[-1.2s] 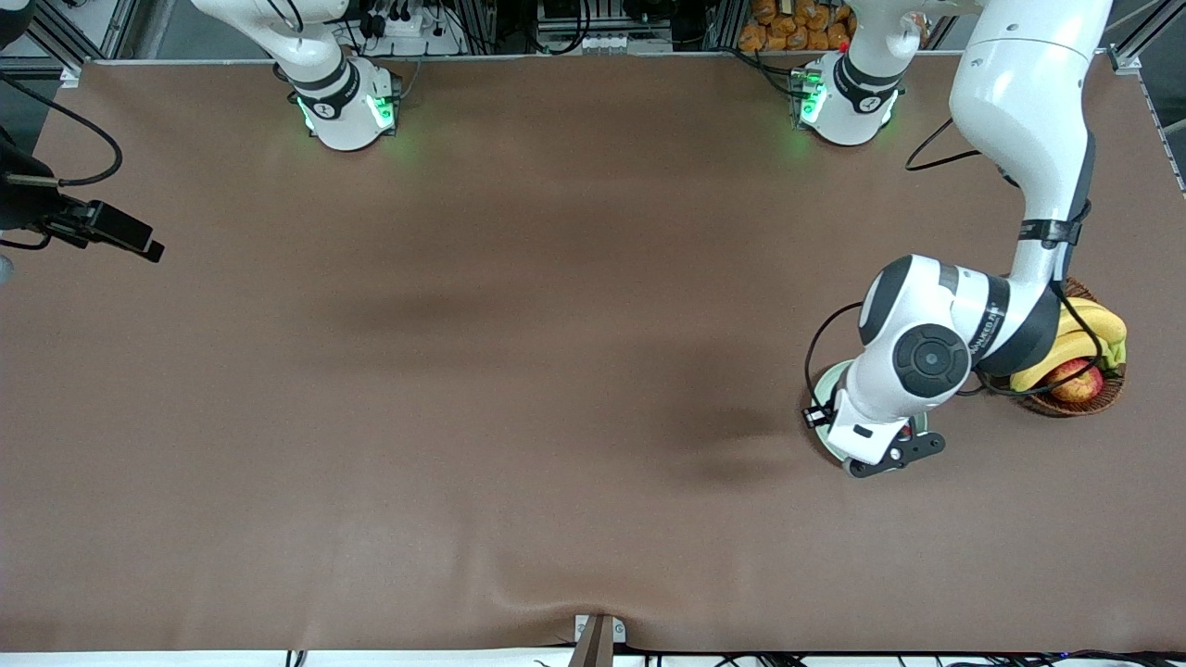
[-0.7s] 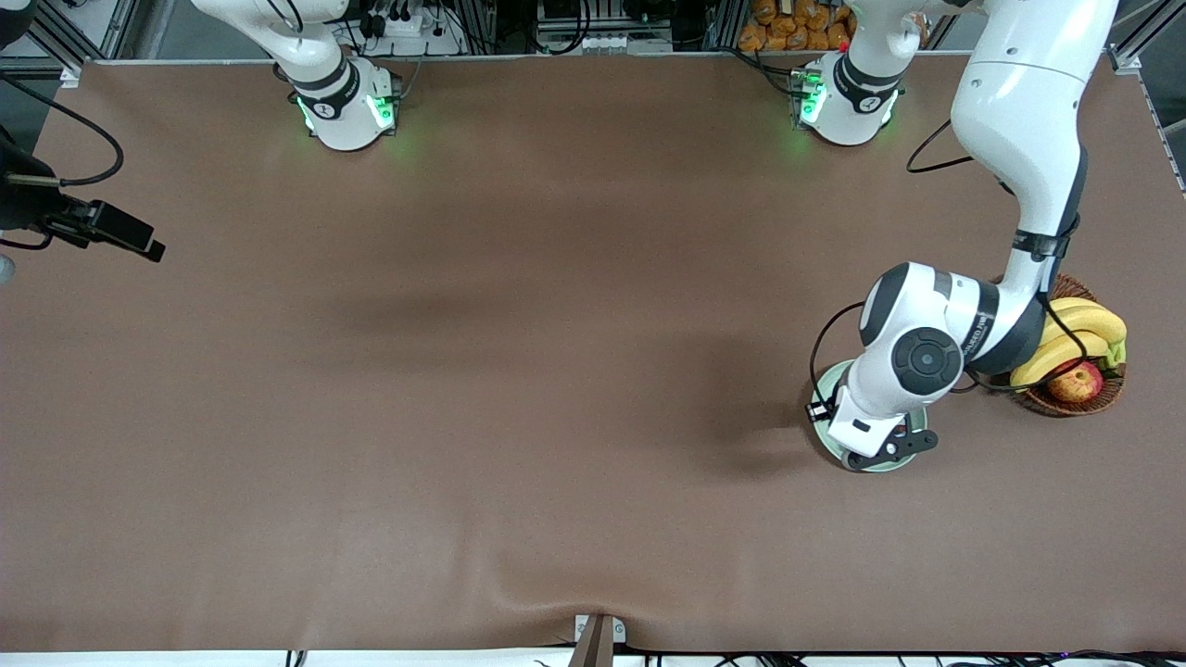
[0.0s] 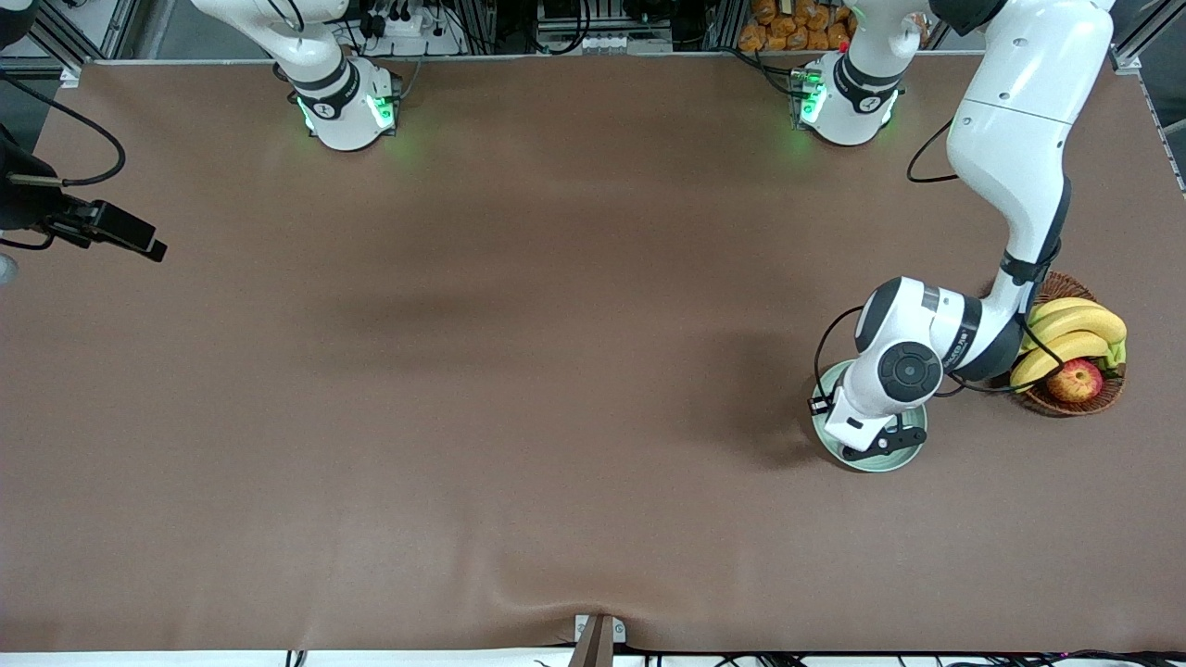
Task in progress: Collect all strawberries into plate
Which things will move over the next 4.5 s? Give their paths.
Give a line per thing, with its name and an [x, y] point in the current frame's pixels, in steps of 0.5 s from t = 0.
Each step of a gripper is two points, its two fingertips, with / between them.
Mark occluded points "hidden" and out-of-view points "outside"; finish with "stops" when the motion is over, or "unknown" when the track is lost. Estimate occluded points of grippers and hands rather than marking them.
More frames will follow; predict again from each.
robot's left gripper: [829, 406]/[846, 402] [834, 407]/[851, 402] [826, 415]/[868, 403] [851, 408]/[907, 391] [874, 358]/[938, 346] [917, 291]/[989, 289] [928, 250]/[1004, 254] [926, 242]/[1002, 248] [927, 239]/[1004, 246] [933, 235]/[1010, 242]

